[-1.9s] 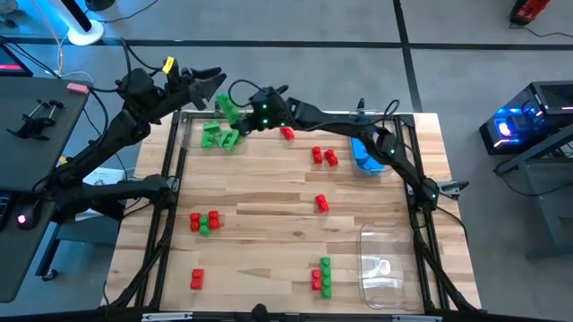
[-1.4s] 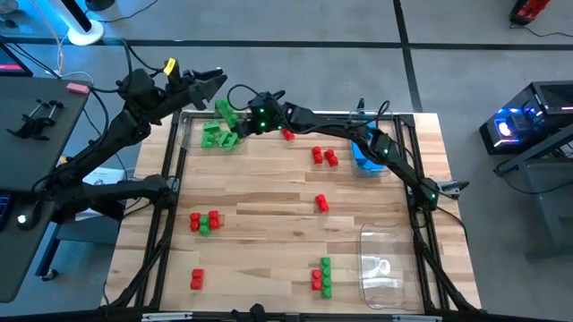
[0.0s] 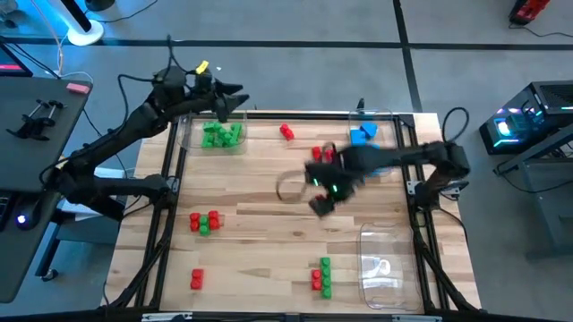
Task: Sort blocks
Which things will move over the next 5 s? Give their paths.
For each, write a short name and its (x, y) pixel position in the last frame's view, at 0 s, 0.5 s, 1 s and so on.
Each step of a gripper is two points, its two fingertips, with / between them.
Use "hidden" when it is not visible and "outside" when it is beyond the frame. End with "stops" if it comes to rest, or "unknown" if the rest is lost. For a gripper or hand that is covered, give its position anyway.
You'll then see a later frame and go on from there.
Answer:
long green block: (326, 277) (326, 277) (326, 277) (326, 277) (326, 276) (326, 268) (315, 244) (283, 228) (272, 233) (259, 225) (244, 162)
robot's left gripper: (243, 87)/(249, 96) (264, 115)/(266, 120) (272, 171)/(267, 182) (245, 149)/(236, 163) (242, 148)/(236, 161) (242, 147)/(237, 160) (242, 147)/(237, 160) (242, 147)/(237, 160) (242, 150)/(237, 163) (241, 150)/(236, 163) (200, 126)/(185, 143)
robot's right gripper: (326, 211)/(336, 204) (335, 251)/(346, 245) (327, 265)/(329, 263) (323, 285)/(323, 285) (325, 281)/(325, 281) (329, 262)/(329, 262) (311, 235)/(311, 235) (286, 221)/(286, 221) (273, 228)/(273, 228) (260, 228)/(260, 228) (245, 159)/(245, 159)

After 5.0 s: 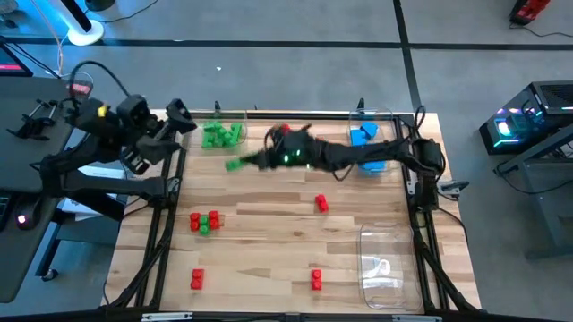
long green block: (244, 162) (232, 143) (220, 124) (219, 124) (221, 129) stops
robot's left gripper: (200, 126)/(185, 143) (200, 123)/(184, 138) (193, 119)/(175, 134) (205, 139)/(187, 152) (231, 149)/(221, 162) (225, 208)/(224, 220) (199, 211)/(200, 212) (204, 226)/(204, 226) (204, 226)/(204, 226) (209, 235)/(209, 235) (222, 248)/(222, 248)
robot's right gripper: (245, 159)/(245, 159) (233, 120)/(233, 120) (218, 119)/(218, 119) (228, 123)/(228, 123) (298, 147)/(298, 147) (338, 182)/(338, 182) (345, 193)/(345, 193) (338, 193)/(338, 193) stops

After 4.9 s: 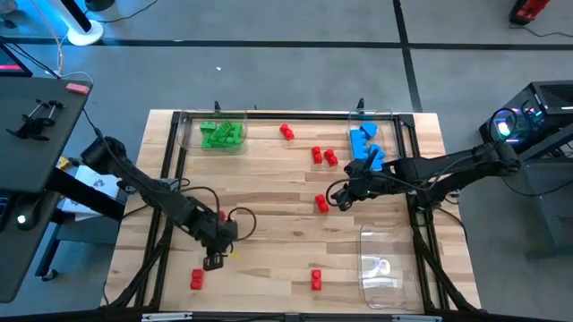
small green block: hidden (216, 236) (218, 235) hidden hidden (212, 197) (209, 132) (205, 138) stops
robot's left gripper: (224, 252)/(224, 252) (211, 239)/(215, 243) (210, 236)/(223, 244) (211, 238)/(226, 244) (218, 246)/(222, 249) (218, 186)/(221, 189) (198, 128)/(204, 132) (200, 122)/(209, 127) (221, 153)/(228, 159) (208, 197)/(218, 203) (221, 210)/(215, 222)
robot's right gripper: (337, 193)/(337, 193) (338, 193)/(338, 193) (338, 192)/(338, 192) (337, 190)/(337, 190) (338, 191)/(338, 191) (337, 191)/(337, 191) (319, 171)/(319, 171) (318, 177)/(318, 177) (322, 186)/(322, 186) stops

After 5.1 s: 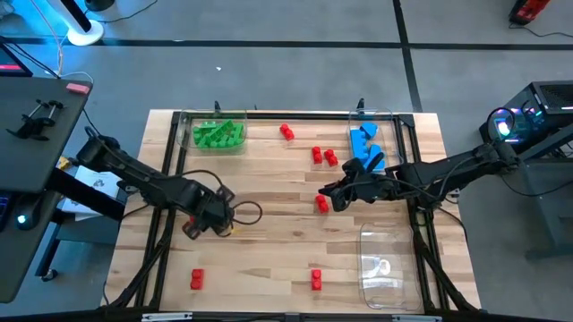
red block: hidden hidden hidden hidden (261, 163) (267, 166) (273, 169) (274, 170) (277, 169) (297, 189) (339, 237)
robot's left gripper: (222, 212)/(213, 222) (227, 217)/(217, 225) (229, 220)/(220, 227) (245, 223)/(241, 227) (272, 163)/(270, 171) (274, 167)/(273, 173) (280, 163)/(279, 169) (283, 166)/(281, 173) (275, 148)/(272, 163) (249, 142)/(246, 157) (258, 175)/(255, 184)
robot's right gripper: (324, 188)/(324, 188) (325, 183)/(325, 183) (325, 183)/(325, 183) (322, 186)/(322, 186) (287, 186)/(288, 183) (260, 187)/(265, 173) (257, 185)/(260, 172) (258, 181)/(260, 175) (263, 179)/(264, 174) (287, 185)/(288, 180) (338, 263)/(339, 259)

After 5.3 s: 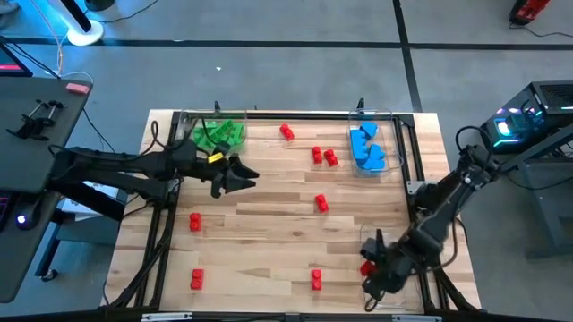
red block: (370, 269) hidden (381, 287) stops
red block: (316, 279) (316, 279) (316, 279) (316, 279) (315, 276) (314, 276) hidden hidden hidden hidden (389, 262)
robot's left gripper: (259, 177)/(256, 184) (259, 174)/(256, 182) (258, 179)/(255, 186) (258, 181)/(254, 190) (258, 181)/(254, 191) (258, 181)/(254, 190) (259, 174)/(254, 184) (259, 167)/(255, 177) (259, 162)/(256, 171) (259, 157)/(257, 164) (259, 157)/(257, 164)
robot's right gripper: (370, 284)/(373, 279) (385, 283)/(391, 277) (324, 289)/(331, 285) (311, 290)/(320, 289) (314, 275)/(323, 275) (314, 274)/(321, 273) (333, 254)/(333, 254) (392, 251)/(392, 251) (392, 256)/(401, 253) (336, 230)/(349, 223) (320, 198)/(332, 191)

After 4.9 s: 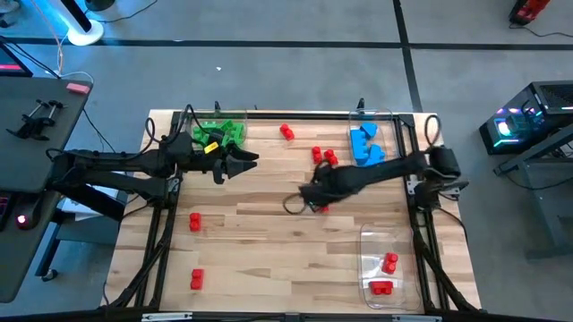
red block: (321, 203) (321, 203) (320, 206) (331, 217) hidden (392, 279) stops
red block: (317, 155) (317, 155) (317, 155) (317, 155) (317, 155) (317, 155) (317, 155) (317, 155) (317, 155) hidden (338, 233)
robot's left gripper: (259, 157)/(257, 164) (259, 157)/(257, 164) (259, 158)/(257, 164) (259, 166)/(255, 174) (259, 169)/(254, 178) (258, 170)/(253, 179) (258, 171)/(253, 179) (259, 163)/(257, 168) (259, 163)/(257, 167) (259, 168)/(257, 171) (259, 167)/(256, 174)
robot's right gripper: (325, 197)/(338, 190) (318, 201)/(330, 194) (318, 207)/(325, 203) (331, 205)/(331, 205) (379, 263)/(380, 263) (390, 265)/(401, 261) (312, 203)/(324, 199) (311, 152)/(323, 150) (307, 155)/(318, 153) (310, 160)/(311, 160) (321, 190)/(321, 190)

